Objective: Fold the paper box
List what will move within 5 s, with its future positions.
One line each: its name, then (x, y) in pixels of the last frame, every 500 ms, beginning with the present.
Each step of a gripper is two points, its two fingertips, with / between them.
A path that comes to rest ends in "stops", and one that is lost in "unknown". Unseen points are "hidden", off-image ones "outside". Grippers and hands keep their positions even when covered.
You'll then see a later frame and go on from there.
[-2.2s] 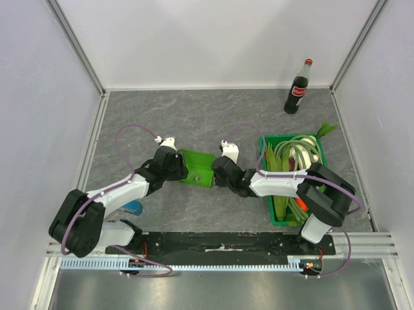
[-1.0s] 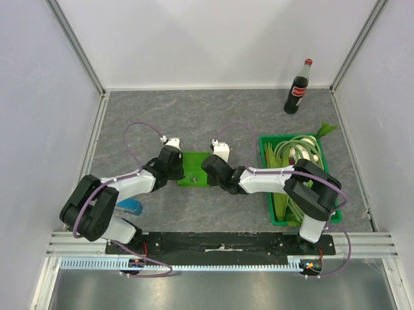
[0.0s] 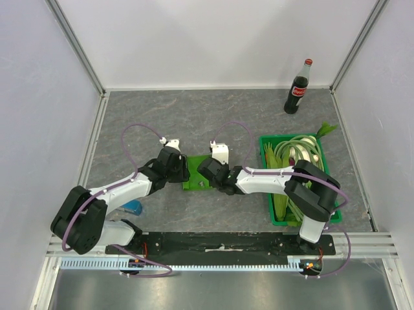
green paper box: (199, 172) (198, 172) (198, 172) (199, 172) (201, 170) (201, 170) (202, 170) (204, 168) stops
robot's left gripper: (179, 175)/(189, 174) (180, 177)/(186, 177) (178, 179)/(185, 179) (184, 180)/(186, 180) (187, 175)/(187, 175) (187, 176)/(192, 176) (179, 172)/(193, 171) (170, 170)/(184, 166) (175, 163)/(188, 162) (183, 158)/(189, 159) (185, 157)/(189, 158)
robot's right gripper: (215, 177)/(215, 177) (215, 177)/(215, 177) (216, 176)/(216, 176) (216, 177)/(216, 177) (218, 177)/(218, 177) (219, 176)/(219, 176) (218, 176)/(218, 176) (218, 172)/(227, 170) (225, 157)/(233, 152) (222, 162)/(225, 158) (221, 157)/(222, 156)

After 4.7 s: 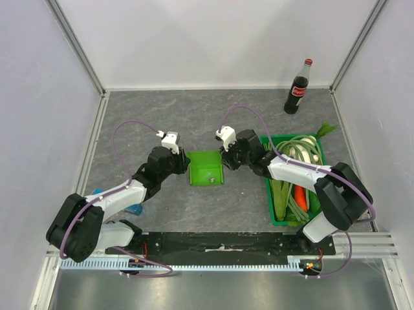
green paper box: (206, 168) (206, 168) (206, 168) (206, 168) (206, 167) (205, 167) (206, 168) (209, 169) (209, 171) (210, 174) (209, 176)
robot's left gripper: (184, 159)/(189, 159) (185, 157)/(189, 158) (184, 160)/(188, 161) (185, 159)/(189, 160) (187, 158)/(190, 159) (189, 159)/(189, 159) (193, 158)/(193, 158) (196, 160)/(196, 160) (196, 164)/(196, 164) (197, 168)/(197, 168) (197, 172)/(197, 172)
robot's right gripper: (221, 161)/(224, 159) (221, 158)/(222, 157) (223, 162)/(225, 160) (223, 160)/(224, 159) (222, 158)/(222, 157) (220, 159)/(220, 159) (223, 154)/(223, 154) (226, 161)/(226, 161) (226, 165)/(226, 165) (226, 167)/(226, 167) (226, 169)/(226, 169)

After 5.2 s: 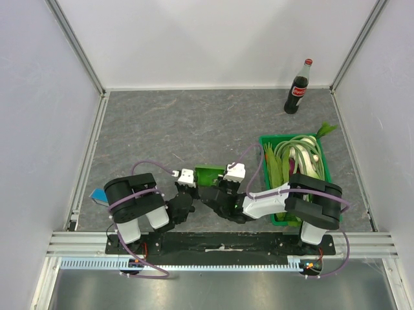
robot's left gripper: (197, 176)/(197, 176) (193, 178)/(200, 179) (180, 165)/(190, 165) (193, 168)/(201, 170) (196, 163)/(197, 163) (197, 168)/(197, 168) (197, 173)/(197, 173) (196, 172)/(203, 174) (194, 150)/(198, 151) (211, 163)/(213, 164) (211, 167)/(212, 167)

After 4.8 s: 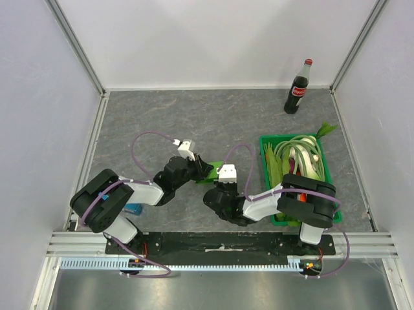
robot's left gripper: (211, 166)/(213, 166) (211, 168)/(213, 168) (210, 169)/(212, 170) (209, 171)/(211, 171) (195, 163)/(204, 163) (184, 181)/(195, 179) (182, 182)/(193, 178) (188, 183)/(198, 177) (191, 181)/(201, 175) (195, 179)/(203, 171) (206, 176)/(210, 171)
robot's right gripper: (226, 175)/(227, 175) (224, 171)/(241, 169) (215, 165)/(223, 163) (214, 173)/(217, 172) (213, 174)/(218, 172) (218, 167)/(227, 163) (219, 172)/(227, 168) (221, 167)/(224, 166) (226, 165)/(228, 165) (229, 165)/(230, 165) (230, 165)/(230, 165)

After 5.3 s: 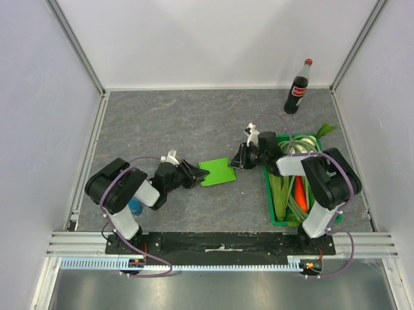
green paper box: (217, 172) (209, 172) (211, 176) (212, 180) (221, 182) (222, 185) stops
robot's left gripper: (207, 175)/(209, 172) (199, 175)/(200, 172) (196, 182)/(197, 177) (195, 187)/(198, 173) (173, 167)/(181, 165) (192, 170)/(202, 174) (200, 169)/(205, 175) (202, 171)/(205, 175) (205, 173)/(205, 173) stops
robot's right gripper: (229, 165)/(231, 165) (218, 182)/(230, 168) (207, 194)/(212, 179) (210, 184)/(212, 179) (222, 185)/(225, 181) (219, 187)/(221, 183) stops

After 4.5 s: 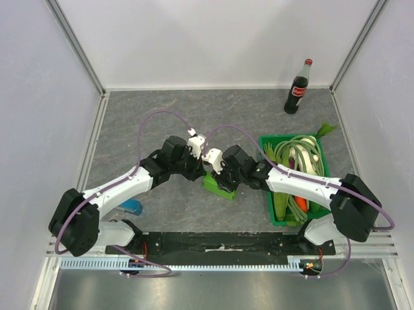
robot's left gripper: (205, 173)/(205, 173) (207, 174)/(207, 174) (206, 174)/(206, 174) (205, 175)/(205, 175) (205, 176)/(205, 176) (205, 177)/(205, 177) (203, 178)/(203, 178) (201, 178)/(201, 178) stops
robot's right gripper: (219, 187)/(221, 183) (219, 187)/(221, 183) (219, 187)/(221, 183) (219, 187)/(221, 183) (219, 186)/(222, 183) (219, 187)/(221, 183) (218, 187)/(220, 183) (217, 186)/(220, 182) (217, 186)/(220, 181) (215, 185)/(224, 174) (218, 187)/(228, 175)

